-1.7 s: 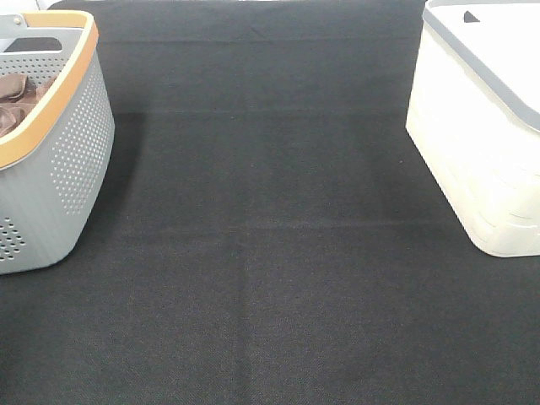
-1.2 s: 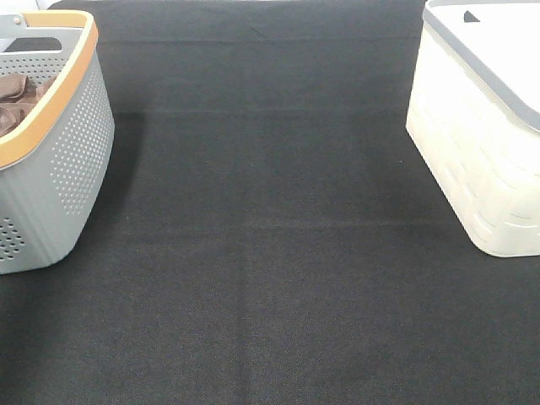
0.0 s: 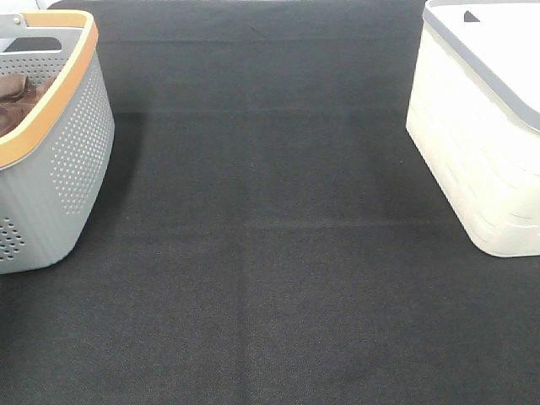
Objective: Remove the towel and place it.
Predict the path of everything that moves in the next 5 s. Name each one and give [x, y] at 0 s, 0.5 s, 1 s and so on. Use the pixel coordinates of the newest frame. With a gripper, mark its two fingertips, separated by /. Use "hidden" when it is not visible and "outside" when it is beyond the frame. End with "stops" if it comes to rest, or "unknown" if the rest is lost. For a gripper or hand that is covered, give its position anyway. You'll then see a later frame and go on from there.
brown towel: [8, 116] [8, 116] [8, 116] [9, 103] [16, 81] [28, 58] [65, 42] [247, 64] [321, 71] [257, 68] [257, 68]
right gripper: outside outside outside outside outside outside outside [429, 111]/[466, 76] [306, 123]/[346, 77] [247, 121]/[294, 72] [239, 111]/[289, 63]

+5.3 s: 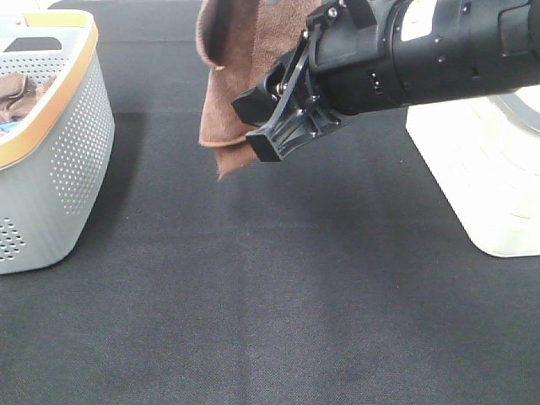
brown towel: [257, 68] [270, 77] [264, 75] [269, 78] [253, 81] [252, 83] [250, 85] [249, 88] [252, 89] [239, 93] [240, 111]
right gripper: [234, 105]/[285, 57] [231, 96]/[283, 51] [240, 91]/[288, 48] [267, 76]/[305, 40] [272, 83]/[310, 44] [270, 81]/[309, 44] [268, 80]/[307, 44] [265, 78]/[290, 49] [268, 73]/[280, 53] [289, 87]/[294, 77] [307, 89]/[311, 82]

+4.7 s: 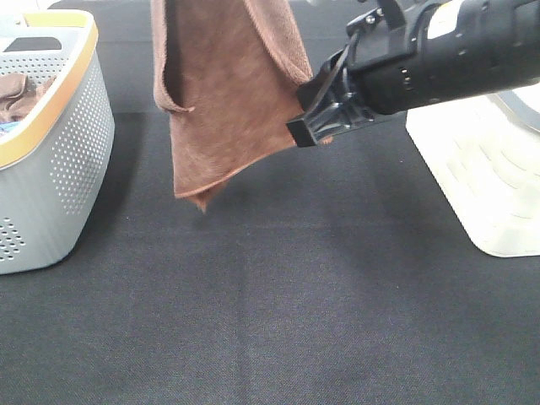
brown towel: [233, 94] [242, 115] [248, 113] [258, 97] [269, 82] [274, 113] [277, 140] [275, 151] [279, 167] [275, 186] [269, 200]
left gripper: outside outside outside outside [168, 35]/[173, 35] [163, 100]/[168, 99] [163, 150]/[169, 148] [158, 166]/[164, 165] [160, 205]/[167, 204] [151, 246]/[157, 245] [135, 269]/[141, 267]
right gripper: [297, 94]/[301, 87] [306, 74]/[310, 67] [294, 14]/[299, 8] [317, 25]/[322, 21] [340, 36]/[346, 34] [360, 96]/[366, 95] [369, 142]/[375, 142] [372, 164]/[378, 165] [376, 184]/[382, 185] [375, 200]/[381, 201] [376, 221]/[382, 222]

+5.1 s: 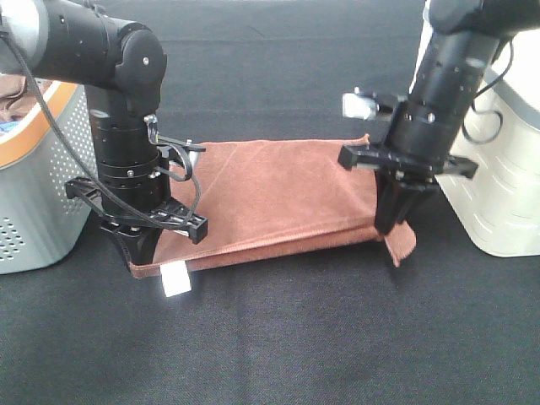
brown towel: [270, 202] [269, 214] [272, 232] stops
left gripper: [135, 269]/[141, 267] [122, 270]/[134, 271] [99, 257]/[150, 285] [73, 178]/[136, 204] [24, 89]/[82, 110] outside outside outside outside outside outside
right gripper: [379, 230]/[386, 232] [378, 249]/[406, 250] [357, 255]/[423, 256] [355, 200]/[419, 206] [386, 126]/[456, 133] outside outside outside outside outside outside

